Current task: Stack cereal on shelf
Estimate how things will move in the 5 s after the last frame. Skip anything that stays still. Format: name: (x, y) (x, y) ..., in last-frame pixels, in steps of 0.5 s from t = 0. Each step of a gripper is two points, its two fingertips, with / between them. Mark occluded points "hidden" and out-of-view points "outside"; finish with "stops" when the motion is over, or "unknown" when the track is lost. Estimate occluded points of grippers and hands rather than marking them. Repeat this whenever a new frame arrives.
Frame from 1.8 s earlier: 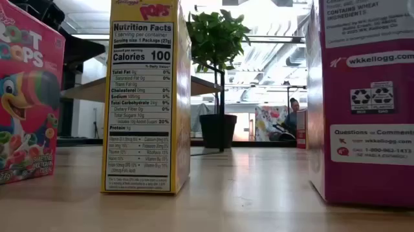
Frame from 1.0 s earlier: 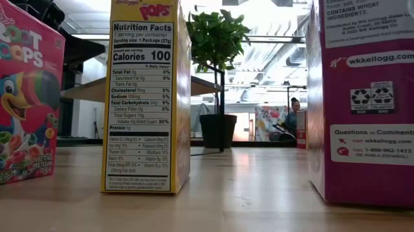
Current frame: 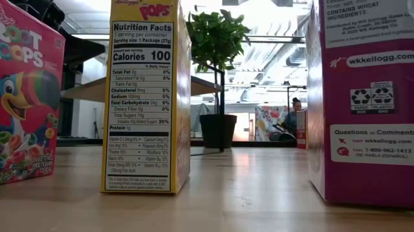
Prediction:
left gripper: (105, 50)/(103, 46) (105, 50)/(103, 46) (105, 50)/(103, 46) (105, 50)/(103, 46) (105, 50)/(103, 46) (106, 39)/(103, 36) (92, 32)/(87, 31) outside outside outside outside

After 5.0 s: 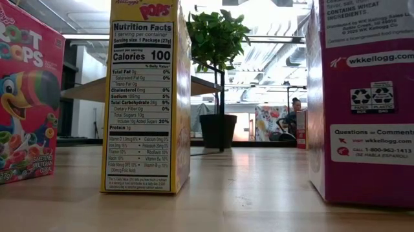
Froot Loops cereal box: (18, 92) (18, 92) (18, 92) (18, 92) (16, 91) (13, 89) (24, 77) (84, 29) (120, 0) hidden hidden
left gripper: outside outside outside outside (53, 70)/(5, 74) (37, 82)/(4, 84) (29, 81)/(0, 84) outside outside (146, 23)/(137, 26) (148, 35)/(138, 38)

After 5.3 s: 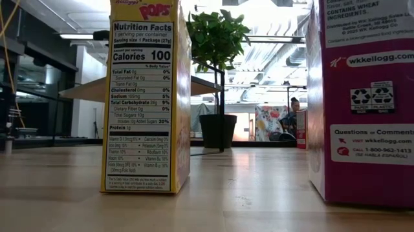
left gripper: (149, 37)/(139, 40) (149, 42)/(139, 45) (149, 43)/(140, 46) (148, 39)/(138, 42) (148, 42)/(138, 44) (148, 43)/(138, 45) (148, 43)/(138, 45) (151, 40)/(133, 43) (155, 37)/(128, 42) stops

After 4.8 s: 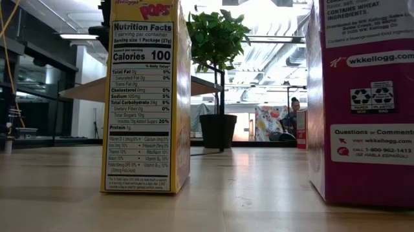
left gripper: (155, 36)/(128, 41) (155, 36)/(128, 41) (155, 13)/(128, 17) outside outside outside outside outside outside outside outside
right gripper: outside outside outside outside outside outside outside (318, 86)/(330, 86) (304, 95)/(320, 95) (297, 105)/(320, 105) (297, 104)/(321, 104)

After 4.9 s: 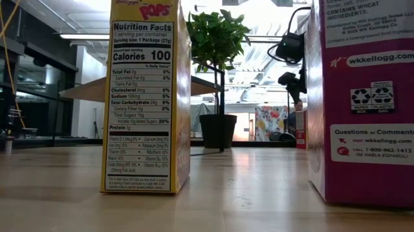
right gripper: (297, 105)/(320, 105) (296, 101)/(322, 101) (298, 102)/(324, 102) (293, 101)/(324, 101) (299, 94)/(330, 92) (305, 100)/(332, 98) (304, 109)/(329, 107) (303, 110)/(329, 108) (304, 114)/(328, 113) (304, 117)/(327, 115) (305, 118)/(325, 116)

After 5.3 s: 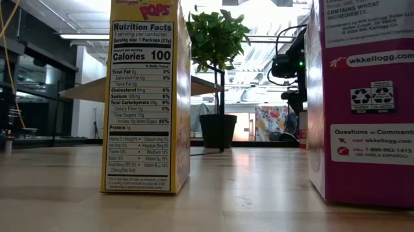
right gripper: (305, 119)/(323, 117) (303, 119)/(321, 116) (301, 119)/(319, 115) (294, 119)/(313, 114) (303, 122)/(321, 119) (294, 121)/(314, 117) (300, 122)/(320, 118) (303, 123)/(322, 119) (299, 122)/(319, 118) (294, 119)/(315, 116) (297, 119)/(317, 116)

